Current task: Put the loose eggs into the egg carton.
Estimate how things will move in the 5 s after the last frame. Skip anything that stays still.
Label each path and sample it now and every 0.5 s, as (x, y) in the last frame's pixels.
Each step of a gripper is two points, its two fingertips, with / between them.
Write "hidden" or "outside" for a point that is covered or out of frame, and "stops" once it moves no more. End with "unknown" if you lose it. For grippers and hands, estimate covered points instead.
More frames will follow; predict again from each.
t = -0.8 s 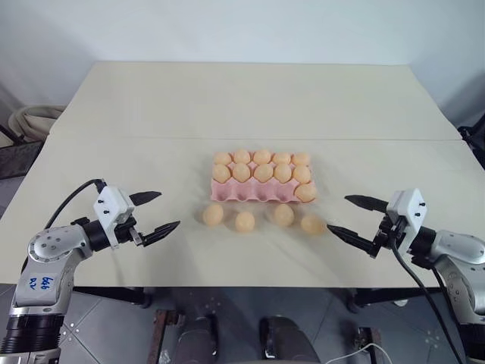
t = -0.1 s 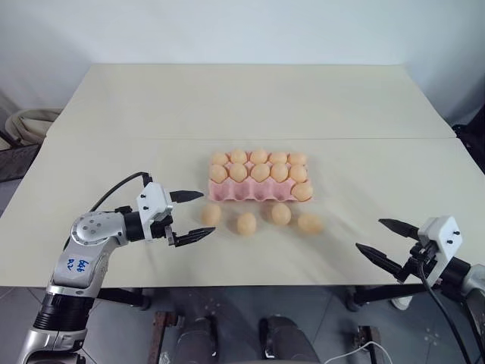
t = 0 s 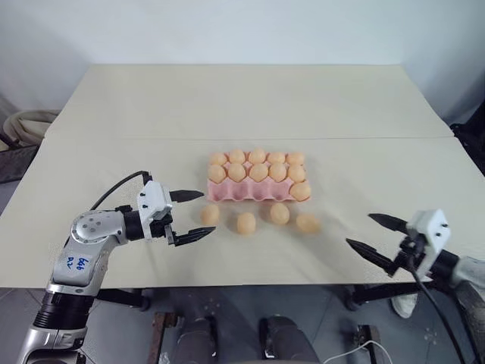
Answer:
light brown egg: (308, 223) (315, 224) (299, 203) (282, 181) (284, 190) stops
light brown egg: (280, 214) (286, 215) (285, 215) (284, 215) (285, 215) (284, 215) (283, 215) (278, 203) (270, 189) (264, 185) (265, 187)
left gripper: (205, 194)/(216, 227) (202, 199)/(213, 233) (188, 200)/(203, 231) (175, 201)/(194, 229) (191, 191)/(208, 222) (201, 188)/(216, 220) (177, 193)/(194, 222) (171, 195)/(189, 223) (171, 195)/(190, 224) (169, 195)/(189, 224) (164, 196)/(183, 226)
right gripper: (368, 215)/(346, 239) (319, 211)/(302, 232) (304, 193)/(288, 211) (288, 176)/(274, 190) (314, 192)/(299, 217) (347, 206)/(328, 235) (310, 202)/(294, 230) (290, 192)/(274, 214) (278, 180)/(263, 197) (285, 180)/(269, 200) (323, 195)/(307, 222)

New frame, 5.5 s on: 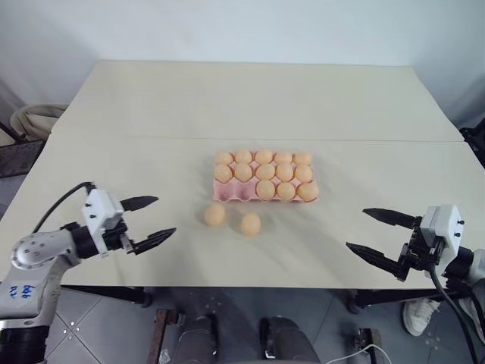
light brown egg: (251, 224) (251, 224) (253, 224) (251, 213) (246, 177) (247, 184) (249, 191) stops
light brown egg: (215, 215) (216, 215) (217, 215) (219, 213) (224, 211) (222, 212) (221, 214) (218, 213) (218, 213) (217, 208) (216, 193)
left gripper: (159, 198)/(177, 228) (225, 208)/(239, 239) (256, 212)/(267, 234) (259, 201)/(267, 213) (251, 168)/(260, 177) (206, 176)/(220, 196) (161, 184)/(180, 215) (175, 201)/(191, 231) (211, 200)/(227, 226) (217, 197)/(230, 215) (212, 183)/(226, 197)
right gripper: (362, 210)/(346, 243) (354, 205)/(336, 238) (348, 204)/(330, 237) (345, 204)/(327, 237) (339, 202)/(322, 236) (336, 202)/(320, 235) (333, 202)/(318, 234) (336, 202)/(320, 235) (336, 200)/(319, 233) stops

